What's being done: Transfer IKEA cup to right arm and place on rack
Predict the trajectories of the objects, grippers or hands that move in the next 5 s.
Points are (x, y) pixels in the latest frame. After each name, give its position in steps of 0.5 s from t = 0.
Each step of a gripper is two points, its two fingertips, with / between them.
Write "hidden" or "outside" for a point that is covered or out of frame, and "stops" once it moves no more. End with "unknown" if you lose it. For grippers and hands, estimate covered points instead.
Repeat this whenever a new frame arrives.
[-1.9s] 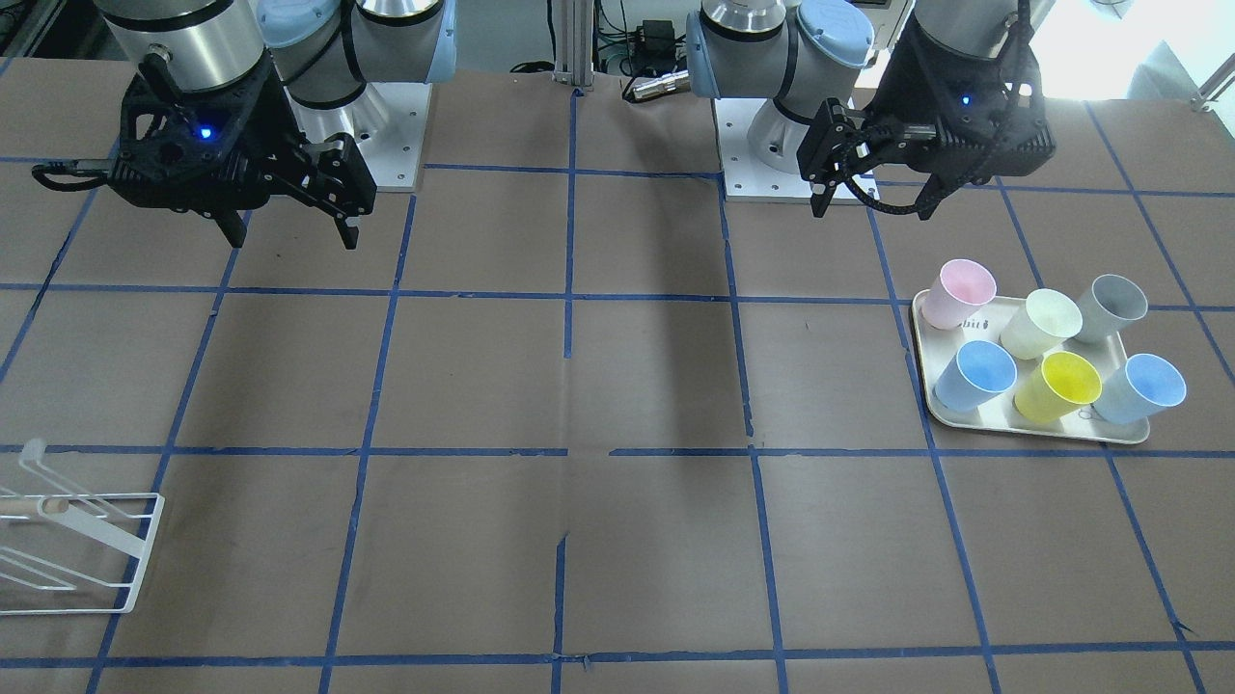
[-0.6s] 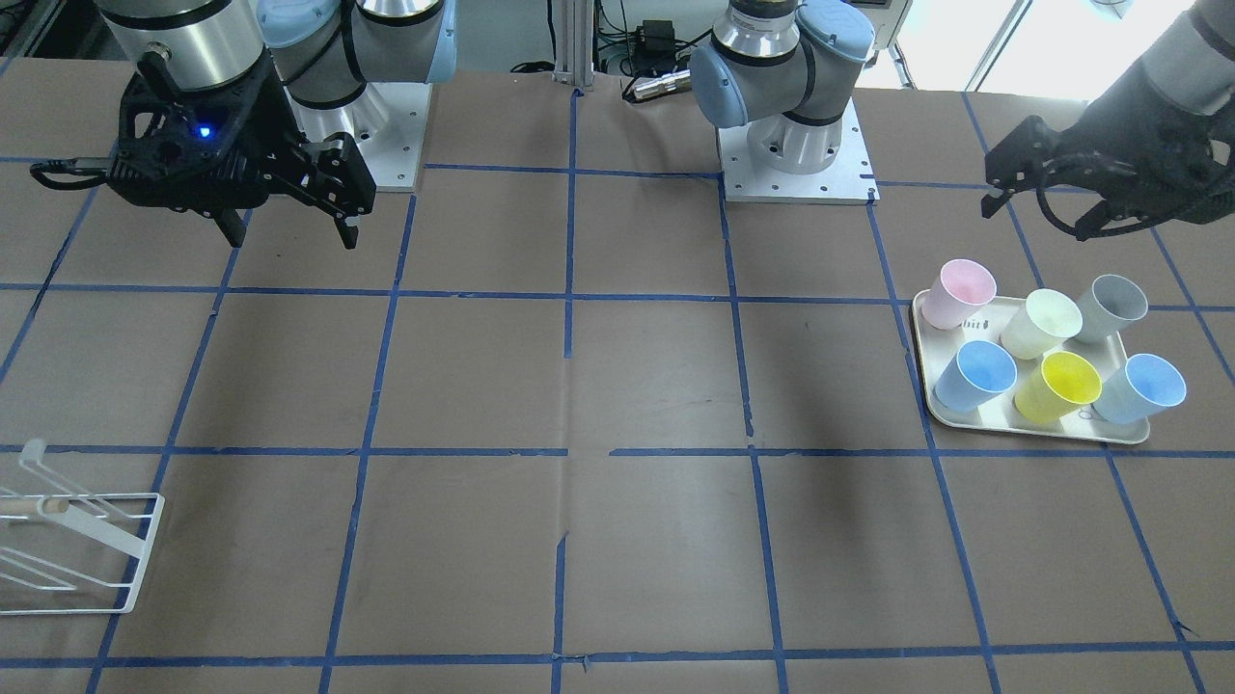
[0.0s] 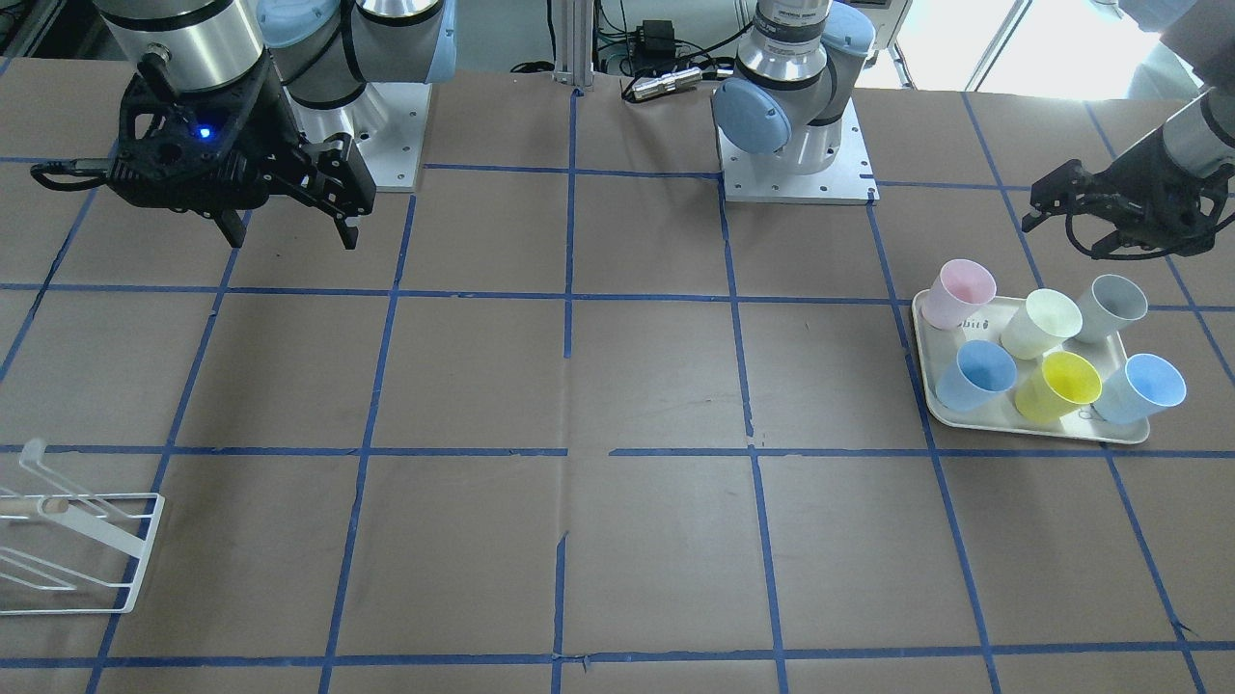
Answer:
pink plastic cup: (957, 293) (957, 293) (957, 293) (957, 293) (957, 293) (957, 293) (957, 293) (958, 291) (960, 289) (965, 284) (935, 267)
robot's left gripper: (1088, 258)/(1024, 232) (1066, 264)/(1005, 240) (1047, 286)/(986, 263) (1035, 302)/(974, 275) (1018, 309)/(966, 284) (1008, 309)/(965, 288) (1000, 310)/(959, 290) (993, 310)/(959, 293) (977, 303)/(975, 303) (1004, 289)/(1002, 288) (981, 262)/(979, 261)
robot's right gripper: (349, 242)/(247, 240) (349, 242)/(247, 240) (349, 242)/(247, 240) (349, 242)/(248, 240) (349, 242)/(248, 240) (349, 242)/(248, 240) (349, 242)/(248, 240) (349, 242)/(248, 240) (349, 242)/(248, 240) (344, 242)/(242, 241) (314, 240)/(217, 240)

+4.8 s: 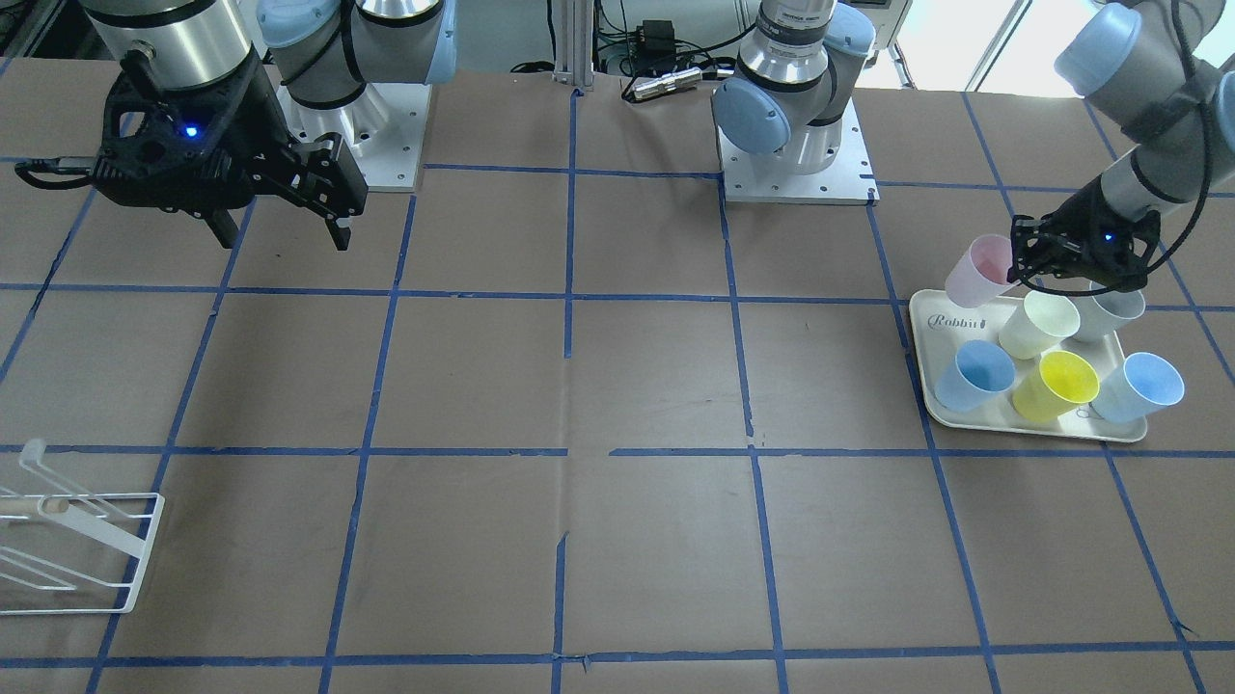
pink plastic cup: (980, 270) (850, 263) (648, 245) (556, 190) (464, 135) (418, 128) (393, 132) stops
robot's left gripper: (1006, 271)/(1004, 270) (879, 263)/(877, 262) (679, 264)/(678, 263) (529, 187)/(528, 185) (475, 159)/(475, 157) (439, 161)/(439, 159) (408, 160)/(409, 158) stops
robot's right gripper: (328, 243)/(228, 242) (286, 229)/(200, 230) (279, 194)/(221, 205) (267, 166)/(241, 187) (246, 144)/(249, 166) (231, 129)/(257, 148) (263, 112)/(291, 113) (281, 105)/(309, 93) (284, 117)/(316, 100) (296, 124)/(328, 106) (308, 128)/(338, 109)

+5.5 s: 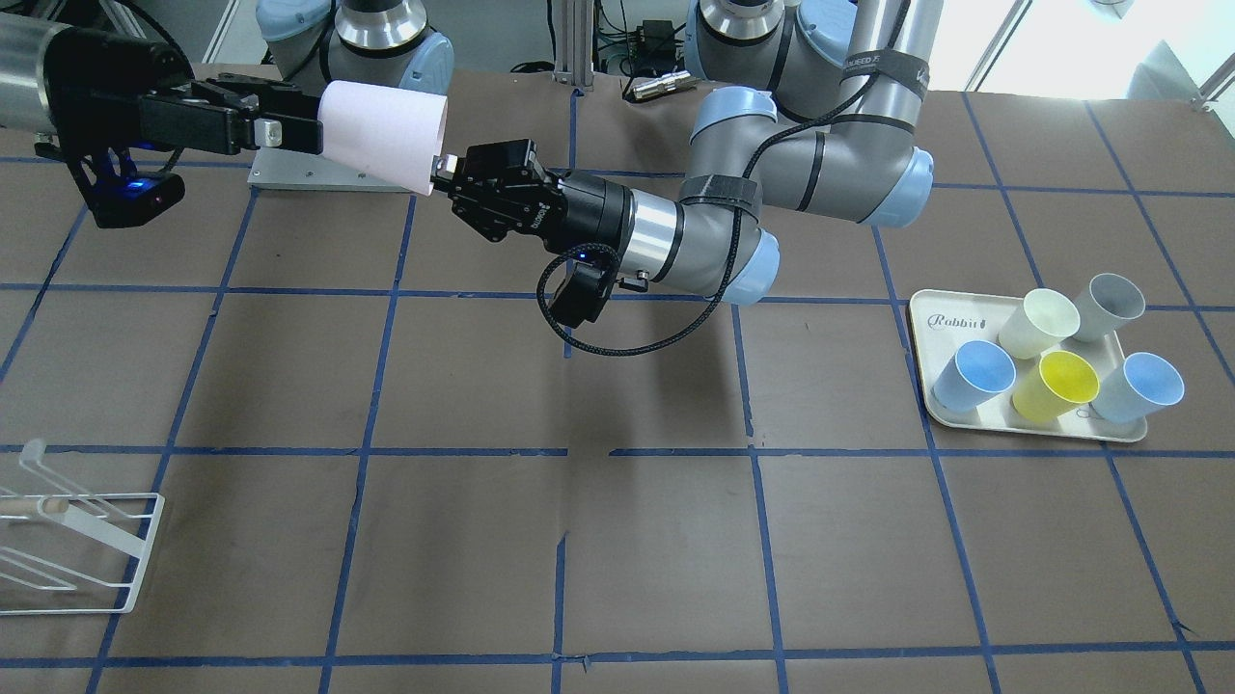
pink plastic cup: (384, 135) (385, 136) (385, 136) (386, 138) (385, 141) (364, 160) (300, 216) (236, 272) (176, 322) (127, 359) (79, 396)
robot's left gripper: (400, 164)/(400, 162) (400, 164)/(400, 162) (400, 165)/(400, 163) (401, 166)/(401, 164) (400, 168)/(400, 162) (424, 197)/(434, 151) (546, 301)/(544, 256) (641, 365)/(606, 333) (756, 382)/(695, 365) (883, 301)/(795, 293) (921, 236)/(824, 233)
robot's right gripper: (329, 140)/(355, 119) (340, 137)/(362, 116) (347, 136)/(366, 117) (354, 139)/(369, 123) (353, 139)/(367, 124) (348, 143)/(361, 129) (329, 177)/(332, 168) (277, 235)/(255, 225) (164, 314)/(121, 299) (79, 366)/(22, 352) (55, 396)/outside

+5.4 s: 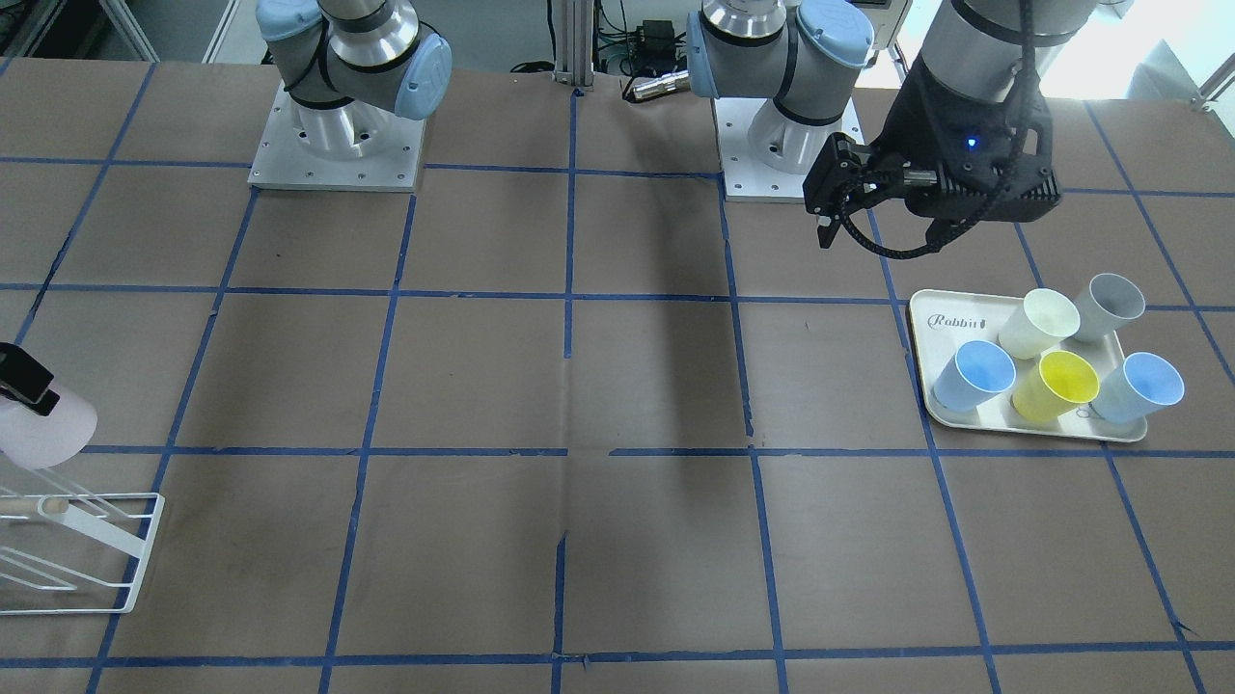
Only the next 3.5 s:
pink plastic cup: (42, 424) (53, 442) (64, 459) stops
robot's right gripper: (49, 406)/outside (48, 419)/outside (59, 439)/outside (48, 430)/outside (160, 349)/(64, 336) (293, 259)/(192, 253) (341, 237)/(238, 237) (349, 246)/(246, 248)

